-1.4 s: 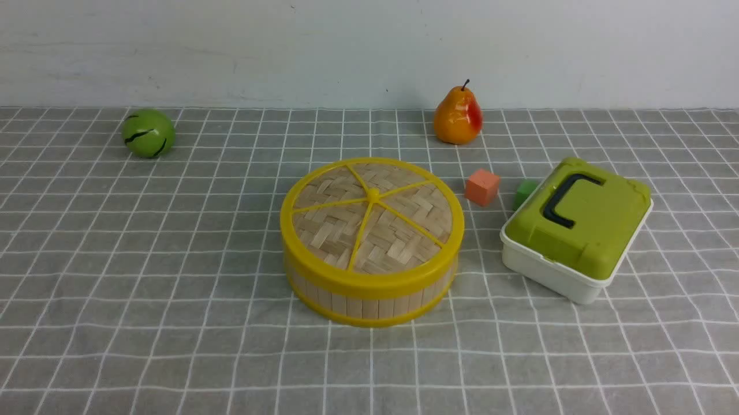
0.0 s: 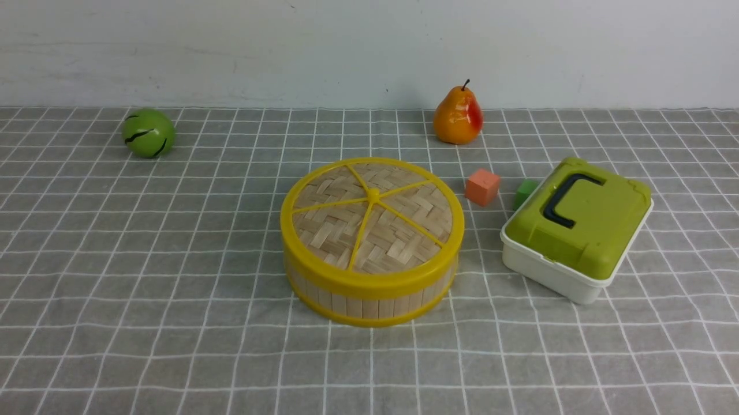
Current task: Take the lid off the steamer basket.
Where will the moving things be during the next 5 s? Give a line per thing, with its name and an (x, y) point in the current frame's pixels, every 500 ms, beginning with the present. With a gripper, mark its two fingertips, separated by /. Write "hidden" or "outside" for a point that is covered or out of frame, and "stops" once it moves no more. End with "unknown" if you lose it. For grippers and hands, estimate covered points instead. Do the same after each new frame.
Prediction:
woven steamer lid with yellow rim: (372, 222) (372, 222) (372, 222) (372, 222) (372, 222) (372, 222) (372, 222) (371, 222) (371, 222) (368, 207) (319, 133)
robot's left gripper: outside outside outside outside (307, 128)/(307, 128) (362, 152)/(389, 161) (358, 198)/(383, 208) (366, 193)/(384, 199) (369, 191)/(383, 196) (370, 189)/(380, 192) (313, 68)/(325, 71)

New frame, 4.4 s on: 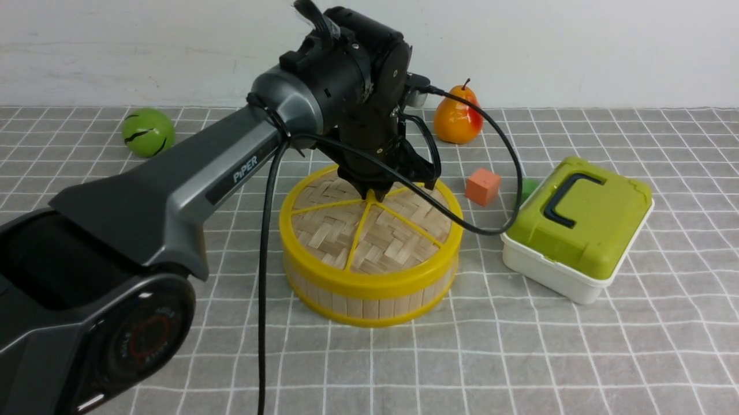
woven steamer lid with yellow rim: (371, 222) (357, 145) (167, 84) (176, 211) (179, 262) stops
robot's left gripper: (370, 192)/(380, 195) (348, 95)/(360, 98) (155, 45)/(169, 45) (162, 208)/(173, 207) (166, 226)/(189, 223) outside outside outside outside outside outside

